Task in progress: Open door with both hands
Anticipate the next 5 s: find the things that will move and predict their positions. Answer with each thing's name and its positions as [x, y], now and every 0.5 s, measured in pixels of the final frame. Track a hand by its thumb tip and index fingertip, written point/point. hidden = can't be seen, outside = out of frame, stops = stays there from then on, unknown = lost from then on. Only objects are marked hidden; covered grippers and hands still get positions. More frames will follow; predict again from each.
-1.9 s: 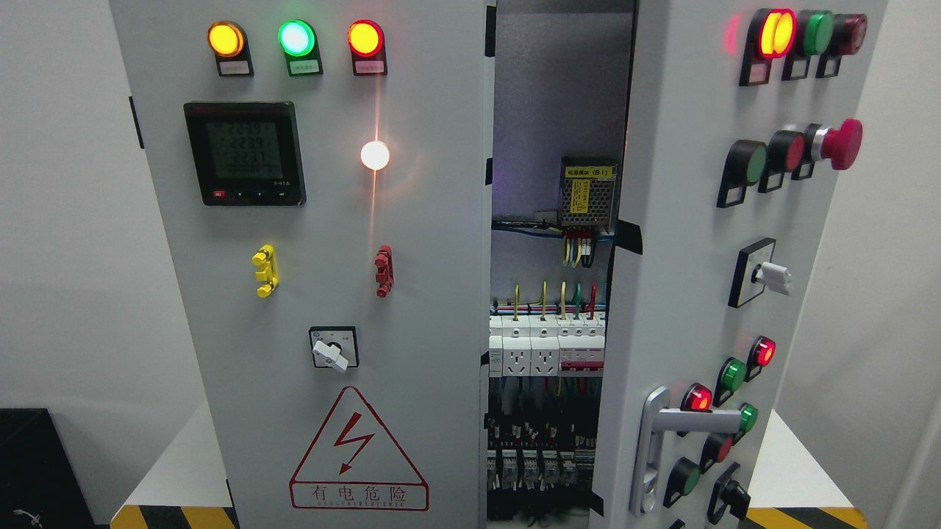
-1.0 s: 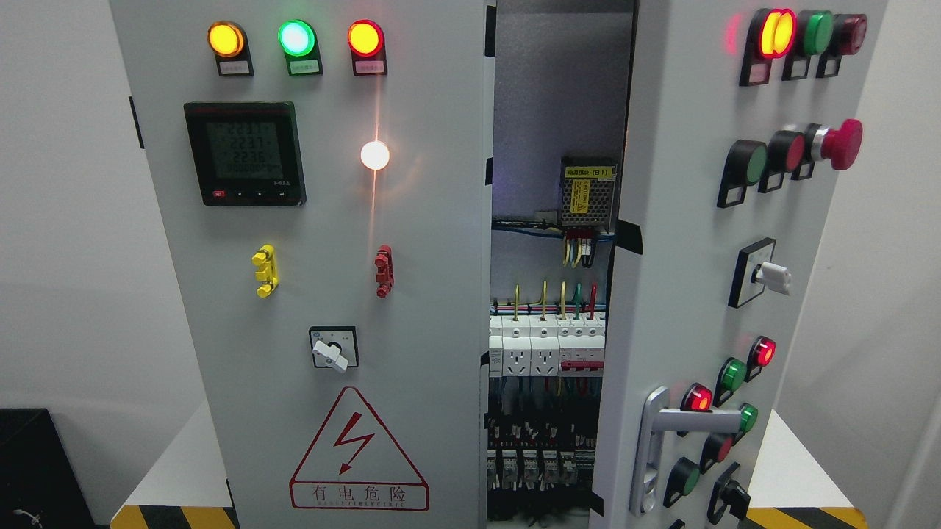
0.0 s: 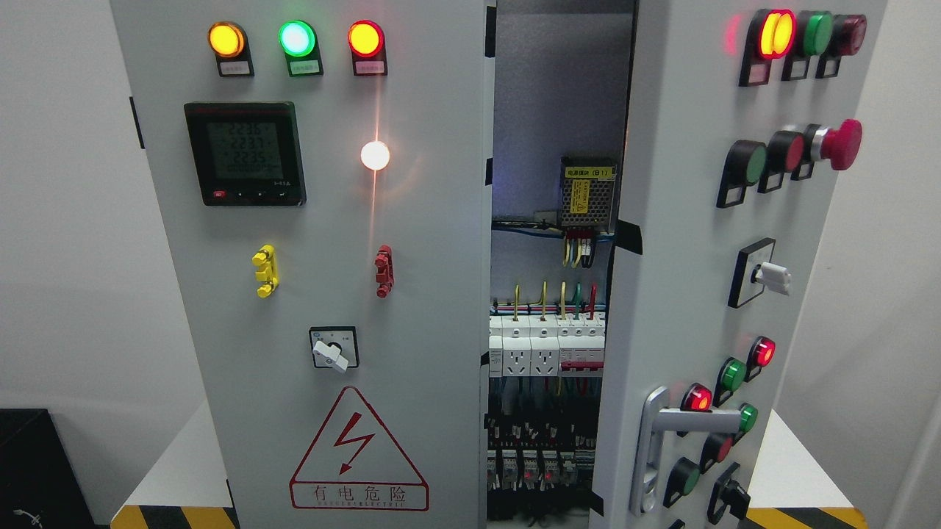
left robot hand: outside outside outside outside outside [379, 528]/[450, 479] [382, 468]/[466, 413] [397, 389]/[493, 345] [415, 307]/[521, 282] [444, 245]/[560, 237] [484, 212]/[603, 226]

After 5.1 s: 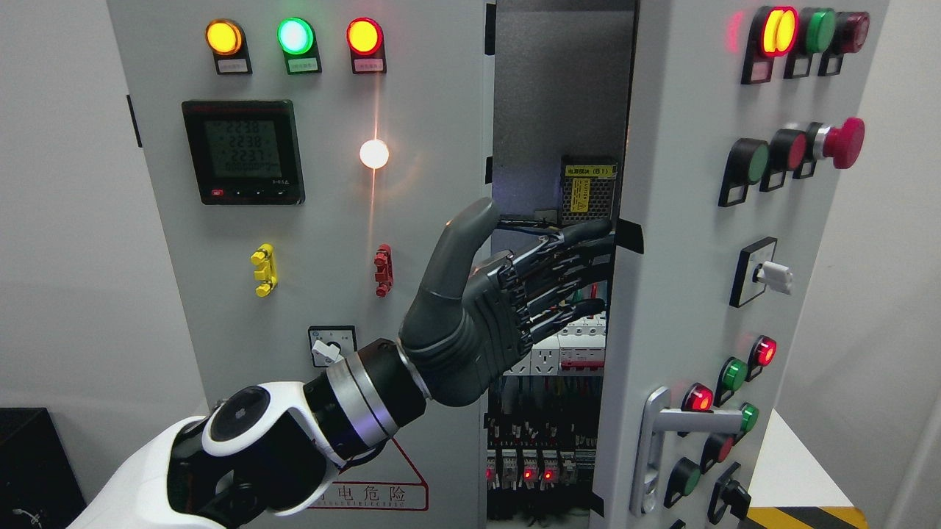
grey cabinet door with handle and buttons: [716, 253] [716, 253] [716, 253] [716, 253] [739, 253] [769, 256] [798, 264] [826, 272] [850, 280] stops
left robot hand: [490, 204]/[609, 225] [520, 176]/[623, 225] [532, 175]/[628, 228] [557, 179]/[642, 232] [586, 184]/[672, 238] [629, 194]/[720, 254] [712, 211]/[798, 279] [795, 228]/[876, 303] [871, 246]/[939, 328] [913, 265]/[939, 352] [939, 290]/[939, 374]

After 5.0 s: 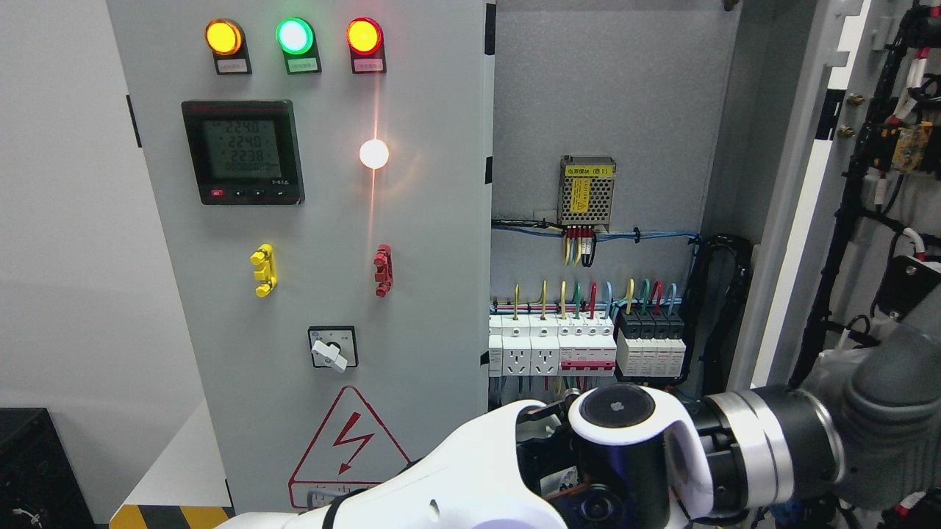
left robot hand: [939, 291]/[939, 375] [939, 316]/[939, 385] [939, 325]/[939, 387] [939, 312]/[939, 382] [848, 281]/[888, 355] [642, 361]/[745, 415] [537, 438]/[647, 483] outside outside outside outside

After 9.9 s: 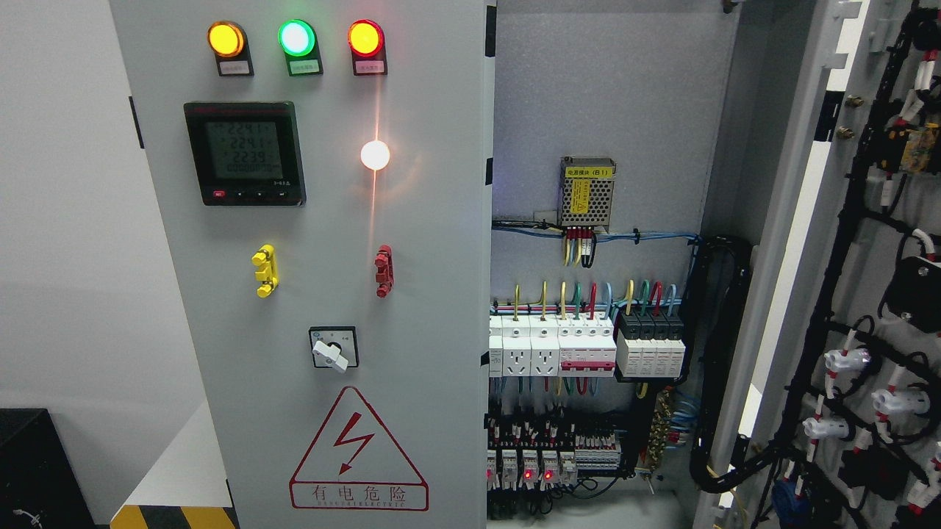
right robot hand: outside outside outside outside [595, 528]/[557, 503] [603, 517]/[548, 428] [585, 447]/[541, 383] [579, 384]/[537, 340] [577, 353]/[536, 318] [576, 323]/[535, 297] [575, 300]/[534, 279]

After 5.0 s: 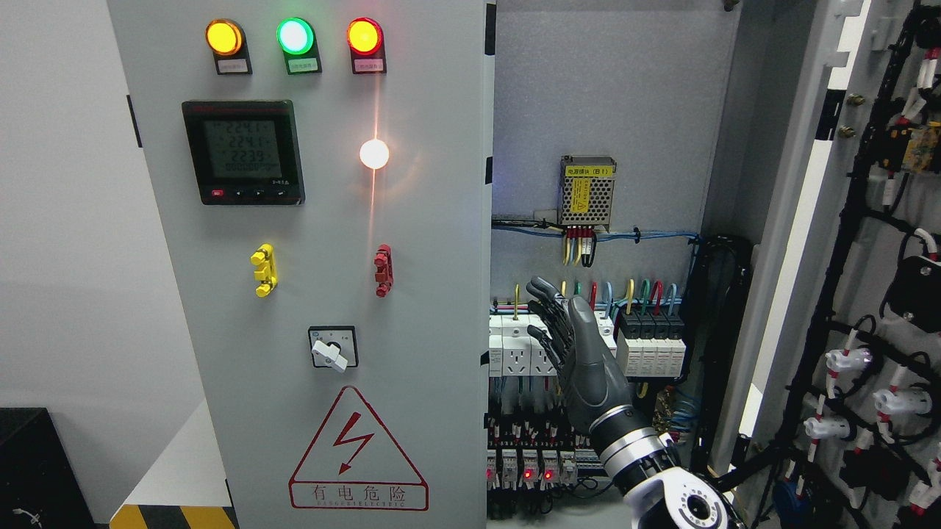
right robot hand: [575, 300]/[534, 279] [569, 292]/[523, 276] [566, 285]/[515, 278] [566, 284]/[510, 275] [563, 285]/[505, 277] [558, 285]/[498, 281] [557, 279]/[491, 275] [556, 273]/[486, 270] [558, 266]/[485, 267] stops

